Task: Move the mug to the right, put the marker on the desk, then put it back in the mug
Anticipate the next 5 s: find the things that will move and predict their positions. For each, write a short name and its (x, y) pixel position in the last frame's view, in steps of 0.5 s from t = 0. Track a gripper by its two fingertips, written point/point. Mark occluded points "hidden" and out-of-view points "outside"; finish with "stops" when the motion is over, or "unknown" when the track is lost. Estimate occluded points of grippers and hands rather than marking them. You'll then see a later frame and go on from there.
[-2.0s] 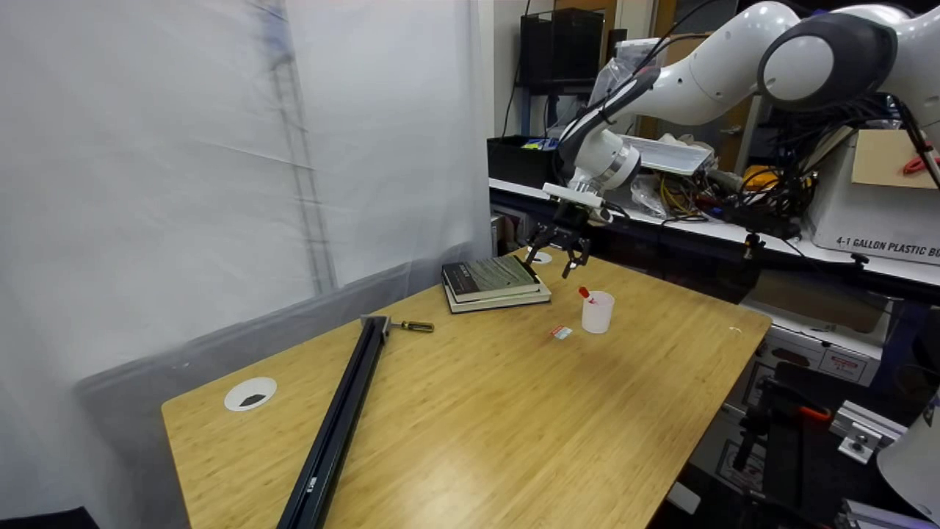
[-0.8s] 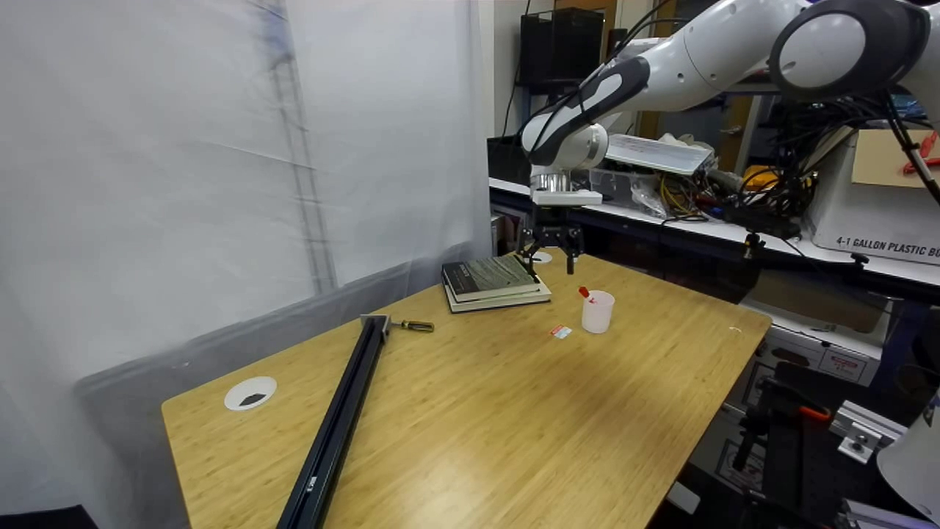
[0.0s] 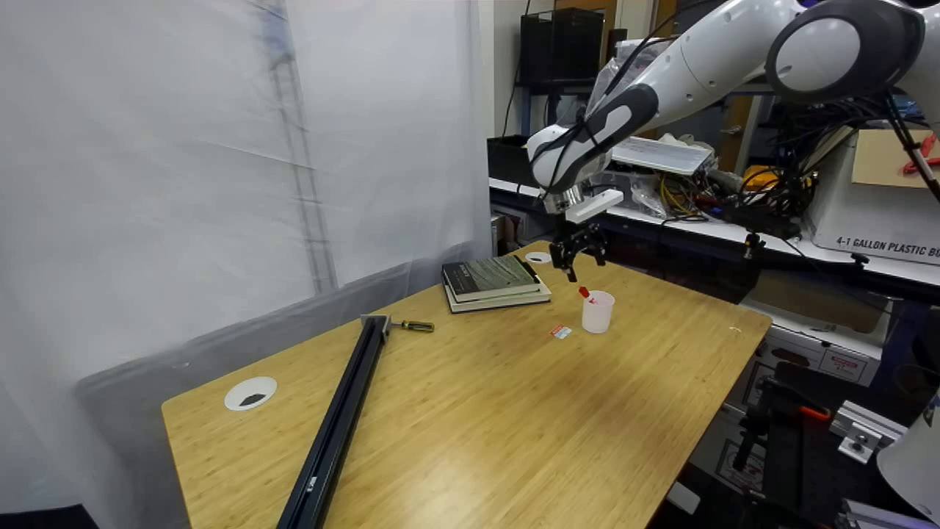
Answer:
red marker: (593, 307) (593, 307) (593, 307) (593, 307) (593, 307) (593, 307) (593, 307) (594, 306) (596, 303) (596, 299) (596, 288)
gripper: (601, 265)/(576, 281) (603, 264)/(586, 285) (598, 269)/(582, 290) (603, 280)/(589, 302) (603, 281)/(589, 303) (597, 279)/(582, 301) (591, 284)/(578, 303) (587, 291)/(582, 299) (587, 290)/(583, 295) stops

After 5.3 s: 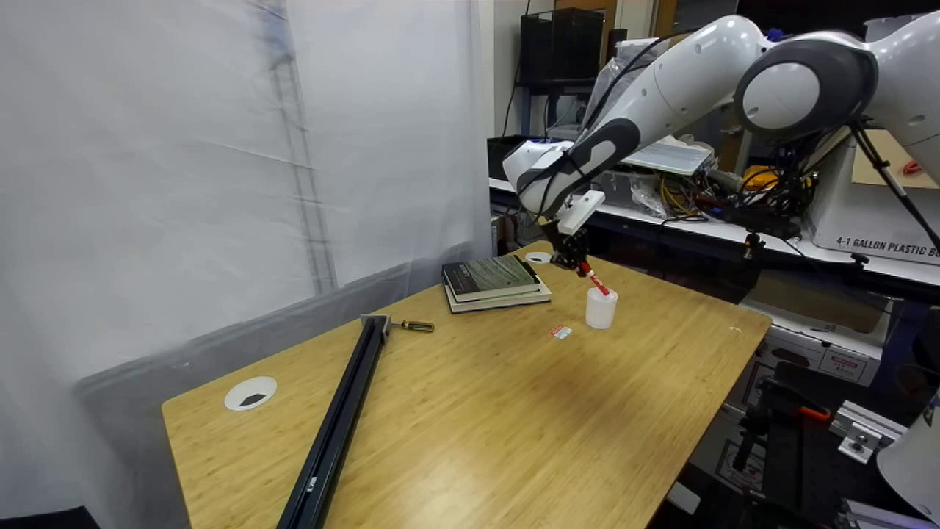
red marker: (596, 281) (592, 267) (578, 262) (557, 290) (556, 318) (549, 327) (544, 333) (550, 326) stops
gripper: (588, 271)/(584, 275) (588, 257)/(584, 261) (568, 250)/(564, 255) (547, 278)/(542, 283) (548, 310)/(543, 314) (543, 313)/(536, 320) (547, 303)/(526, 322) (517, 282)/(491, 300) (505, 270)/(478, 285) stops

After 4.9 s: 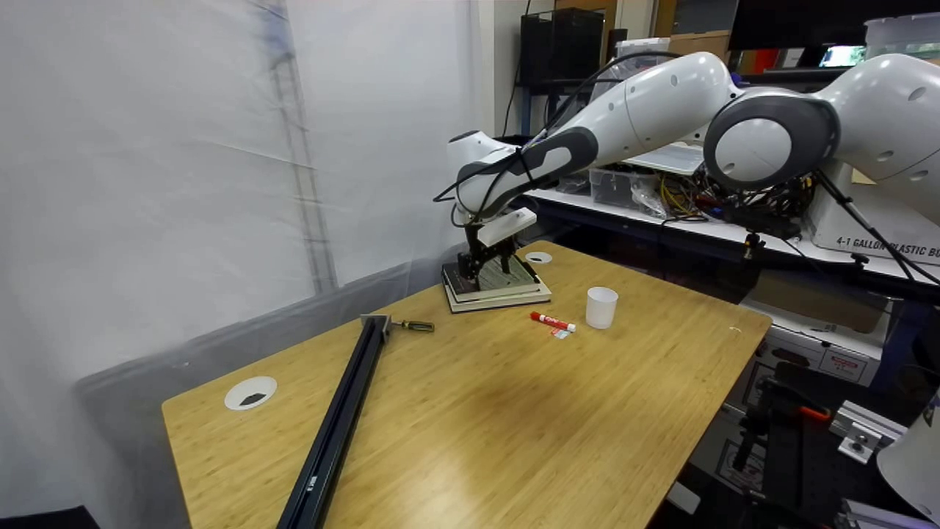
gripper: (506, 273)/(479, 289) (526, 280)/(501, 297) (555, 298)/(532, 317) (561, 312)/(541, 332) (566, 303)/(547, 322) (566, 305)/(549, 324) (568, 308)/(551, 327) (569, 312)/(553, 331) (569, 318)/(553, 337) (561, 326)/(553, 336) (559, 328)/(556, 332)

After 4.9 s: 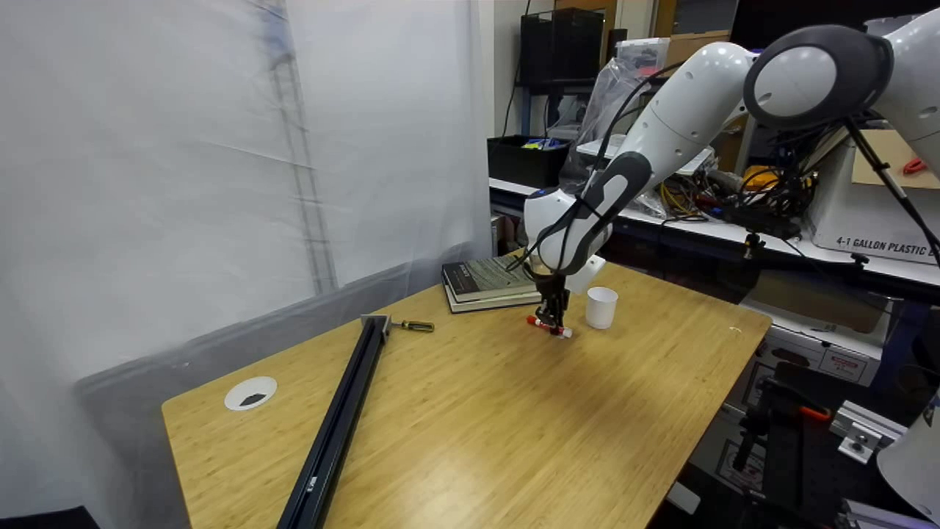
red marker: (549, 326) (541, 308) (536, 293) (547, 284) (558, 280) (569, 275) (581, 272) (591, 271) (597, 270) stops
gripper: (559, 328)/(556, 332) (551, 313)/(547, 316) (546, 298)/(541, 301) (557, 289)/(552, 292) (567, 288)/(560, 289) (577, 285)/(569, 286) (587, 280)/(579, 280) (597, 280)/(589, 279) (604, 278)/(597, 278) (606, 274)/(598, 273) (611, 274)/(604, 273)

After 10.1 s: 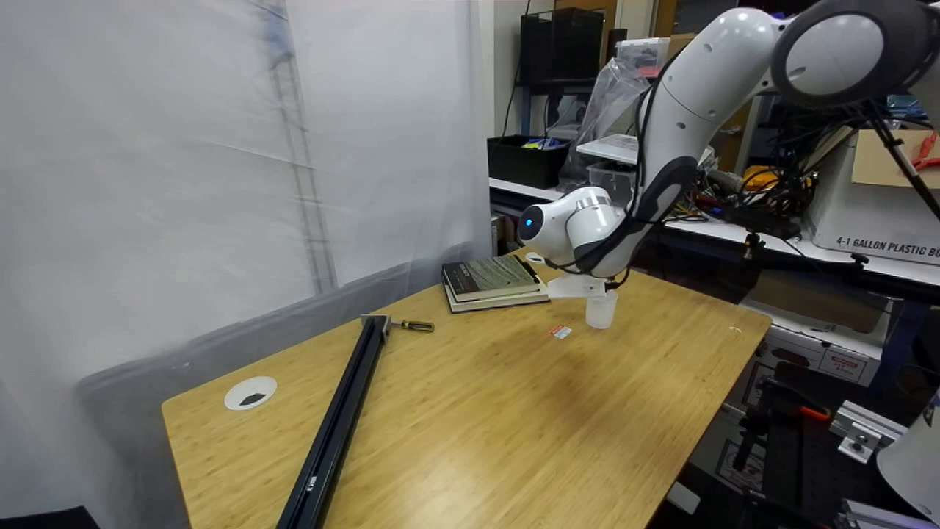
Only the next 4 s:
red marker: (609, 276) (607, 277) (607, 284) (607, 297) stops
gripper: (612, 276)/(606, 276) (609, 276)/(602, 276) (612, 274)/(593, 276) (616, 271)/(583, 274) (606, 259)/(572, 266) (606, 258)/(571, 269) (608, 260)/(575, 275) (608, 263)/(578, 281) (605, 266)/(581, 285)

